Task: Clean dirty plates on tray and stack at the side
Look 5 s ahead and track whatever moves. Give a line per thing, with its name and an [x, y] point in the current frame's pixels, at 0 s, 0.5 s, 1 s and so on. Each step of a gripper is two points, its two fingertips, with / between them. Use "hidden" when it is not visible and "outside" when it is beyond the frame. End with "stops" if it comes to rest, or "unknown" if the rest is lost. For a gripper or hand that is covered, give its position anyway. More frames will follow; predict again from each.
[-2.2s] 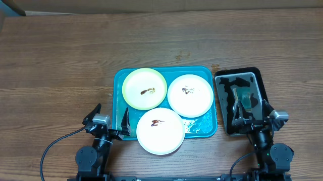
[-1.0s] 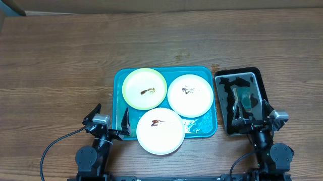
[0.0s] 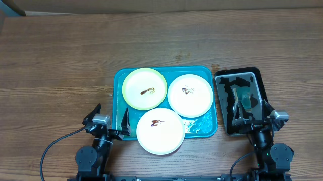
robot's left gripper: [100, 106]/[126, 109] [100, 106]/[126, 109] [100, 106]/[126, 109] [100, 106]/[126, 109] [102, 110]/[126, 112] [97, 117]/[123, 117] [103, 119]/[128, 116] [112, 96]/[135, 97] [114, 81]/[137, 84] stops
robot's right gripper: [239, 101]/[263, 101] [239, 101]/[263, 101] [239, 101]/[263, 101] [238, 102]/[263, 101] [234, 106]/[256, 106] [238, 103]/[261, 108] [236, 101]/[261, 108] [239, 93]/[262, 100] [239, 98]/[256, 102] [239, 98]/[251, 101] [241, 99]/[248, 101]

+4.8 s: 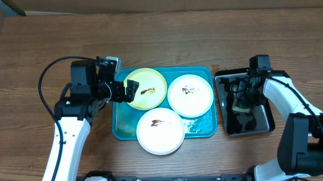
yellow-green plate: [144, 89] [144, 89] [144, 89] [144, 89] [144, 89] [144, 89] [145, 89] [145, 89] [146, 89] [145, 91] [136, 99]
green and yellow sponge: [242, 100] [241, 102] [240, 105] [245, 95] [247, 99] [246, 100] [246, 100] [246, 101] [246, 101] [246, 102] [230, 93]
robot's left gripper: [114, 81]/[137, 84] [114, 81]/[137, 85] [114, 81]/[137, 85] [115, 77]/[138, 84] [113, 75]/[135, 82] [119, 78]/[136, 81] [123, 87]/[134, 88] [121, 89]/[132, 90] [123, 89]/[129, 90] [125, 90]/[125, 90] [112, 99]/[112, 99]
robot's right gripper: [241, 99]/[248, 101] [242, 102]/[246, 104] [243, 105]/[243, 105] [249, 96]/[249, 96] [250, 100]/[250, 100] [250, 101]/[250, 101] [250, 101]/[250, 101] [250, 102]/[250, 102] [250, 102]/[250, 102] [250, 102]/[250, 102] [235, 94]/[235, 94]

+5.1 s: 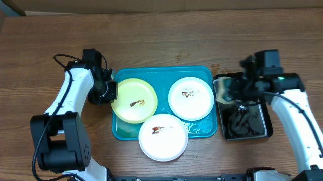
yellow-green plate: [134, 101] [132, 104] [132, 104] [132, 104] [132, 104] [134, 104] [137, 105] [141, 103] [142, 103] [143, 103] [145, 102]
pinkish-white plate: [163, 137] [166, 140] [166, 145] stops
green and yellow sponge: [226, 90] [166, 94] [134, 104] [128, 105] [125, 103] [128, 104] [133, 105] [138, 103] [139, 103] [140, 103] [151, 101]
robot's left gripper: [111, 102]/[111, 102] [108, 104]/[108, 104] [108, 105]/[108, 105] [108, 105]/[108, 105] [108, 105]/[108, 105] [108, 106]/[108, 106] [109, 107]/[109, 107] [114, 104]/[119, 103] [127, 100]/[128, 100] [126, 105]/[127, 105] [126, 105]/[126, 105]
robot's right gripper: [226, 91]/[226, 91] [163, 92]/[163, 92] [134, 108]/[134, 107] [133, 105]/[133, 105] [127, 103]/[127, 103] [127, 104]/[127, 104] [137, 105]/[137, 105] [141, 103]/[141, 103] [142, 104]/[142, 104] [144, 104]/[144, 104] [155, 103]/[155, 103]

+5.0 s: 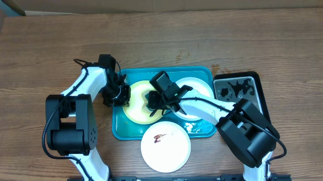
yellow-green plate: [145, 102] [145, 102] [146, 101] [147, 101] [144, 102] [143, 102] [143, 102] [143, 102] [145, 102] [141, 97] [128, 88]
green and yellow sponge: [151, 101] [160, 99] [164, 96] [166, 94] [164, 97] [216, 88] [224, 90] [233, 93] stops
robot's left gripper: [126, 105]/[126, 105] [126, 106]/[126, 106] [127, 106]/[127, 106] [127, 106]/[127, 106] [120, 103]/[125, 102] [114, 101]/[126, 99] [115, 104]/[126, 103] [118, 105]/[127, 104] [123, 107]/[124, 106] [120, 108]/[120, 108] [105, 89]/[105, 89]
robot's right gripper: [155, 103]/[155, 103] [167, 100]/[167, 100] [170, 95]/[170, 95] [169, 91]/[169, 91] [167, 95]/[169, 95] [222, 85]/[222, 85] [239, 88]/[239, 88] [239, 89]/[239, 89] stops

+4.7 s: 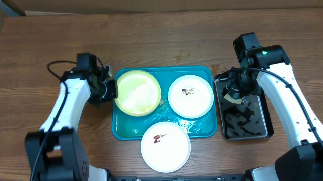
yellow-green plate: [137, 93] [123, 84] [125, 82] [126, 79] [127, 78] [120, 84] [100, 90] [78, 93] stops
green and yellow sponge: [233, 94] [233, 94] [233, 94] [233, 94] [233, 94] [233, 94] [233, 95] [234, 96] [235, 97] [239, 96] [247, 96]
robot's left gripper: [115, 96]/[115, 96] [98, 88]/[98, 88] [101, 84]/[101, 84] [106, 78]/[106, 78] [105, 77]/[105, 77] [105, 85]/[105, 85] [68, 100]/[68, 100] [58, 107]/[58, 107] [58, 105]/[65, 96] [109, 91]/[121, 88] [145, 114]/[156, 119]
robot's right gripper: [239, 91]/[239, 91] [239, 91]/[239, 91] [239, 91]/[239, 91] [239, 91]/[239, 91] [239, 91]/[239, 91] [239, 91]/[239, 91] [239, 91]/[240, 91] [240, 92]/[240, 92] [240, 93]/[240, 93] [245, 93]/[245, 93] [256, 92]/[257, 92]

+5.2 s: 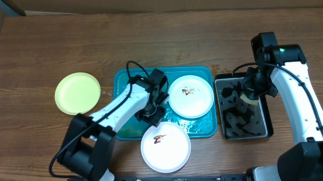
pinkish-white plate: [166, 147] [167, 134] [153, 113] [146, 103] [146, 103] [146, 103] [146, 103] [146, 103] [146, 103] [145, 103] [143, 102]
white plate: [191, 97] [191, 96] [190, 87] stops
robot's left gripper: [147, 119]/[157, 124] [147, 120]/[148, 120] [132, 102]/[132, 102] [123, 89]/[147, 91] [140, 123]/[161, 112] [146, 129]/[165, 115] [145, 131]/[160, 113] [142, 131]/[152, 118] [143, 127]/[148, 121] [139, 126]/[141, 122] [128, 120]/[128, 120]

